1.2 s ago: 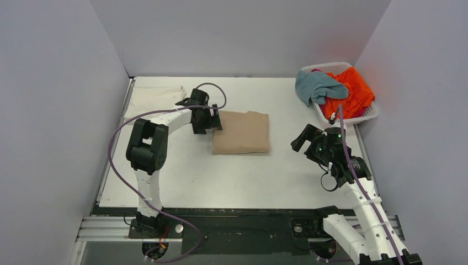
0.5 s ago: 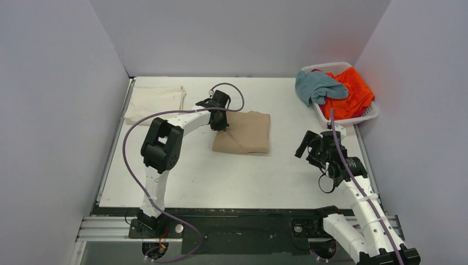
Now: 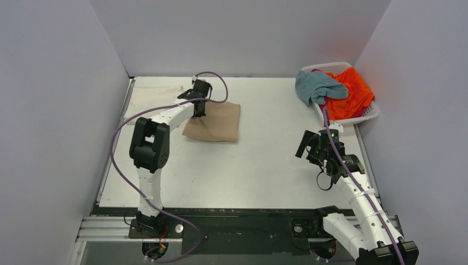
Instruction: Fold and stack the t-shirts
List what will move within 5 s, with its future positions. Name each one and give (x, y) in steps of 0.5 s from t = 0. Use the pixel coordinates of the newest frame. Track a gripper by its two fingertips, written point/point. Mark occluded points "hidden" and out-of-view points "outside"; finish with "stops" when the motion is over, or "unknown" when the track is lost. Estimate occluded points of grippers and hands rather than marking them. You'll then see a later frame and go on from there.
folded tan t-shirt: (214, 122) (194, 113) (177, 105) (170, 100) (164, 97) (167, 92) (178, 96) (170, 99) (164, 103) (157, 104) (156, 105)
robot's left gripper: (195, 114)/(195, 114) (175, 95)/(175, 95) (160, 85)/(160, 85) (150, 75)/(150, 75) (150, 80)/(150, 80) (160, 75)/(160, 75) (167, 78)/(167, 78) (154, 83)/(154, 83) (144, 90)/(144, 90) (137, 99)/(137, 99) (112, 95)/(129, 87)

